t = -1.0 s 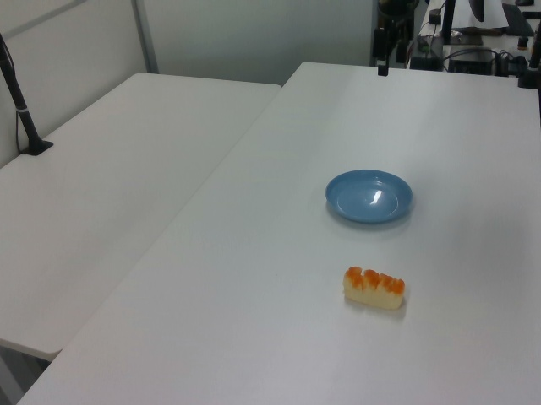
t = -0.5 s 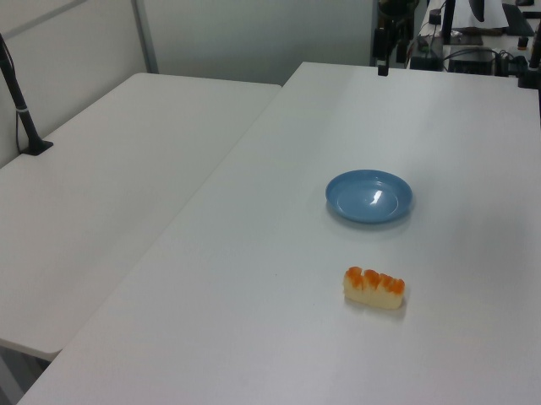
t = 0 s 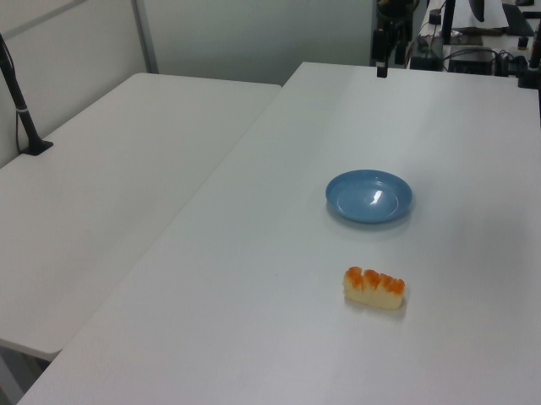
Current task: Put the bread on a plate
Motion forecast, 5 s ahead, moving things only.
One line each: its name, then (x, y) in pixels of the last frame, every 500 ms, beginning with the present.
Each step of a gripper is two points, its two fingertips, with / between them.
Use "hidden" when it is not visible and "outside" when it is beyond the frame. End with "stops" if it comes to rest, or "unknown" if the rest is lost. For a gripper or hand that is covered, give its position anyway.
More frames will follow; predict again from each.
bread loaf with orange crust: (374, 288) (374, 288) (374, 288) (374, 288) (374, 288) (374, 288) (381, 274) (388, 190) (387, 114) (373, 134) (364, 169)
gripper: (399, 67)/(382, 79) (388, 82)/(375, 96) (377, 131)/(366, 152) (367, 205)/(353, 234) (368, 255)/(354, 288) (376, 281)/(365, 313) (383, 288)/(381, 297) (388, 177)/(386, 183) (386, 116)/(384, 119) (374, 135)/(371, 138) (364, 177)/(361, 181)

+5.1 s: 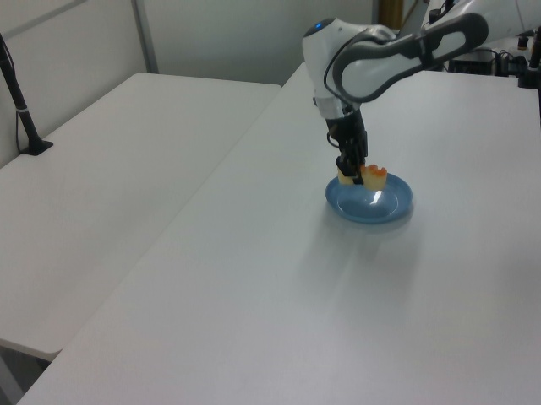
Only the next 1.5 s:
bread loaf with orange crust: (363, 176) (363, 192) stops
gripper: (363, 181)/(360, 186) (366, 180)/(353, 200) (360, 155)/(345, 175) (372, 100)/(355, 115)

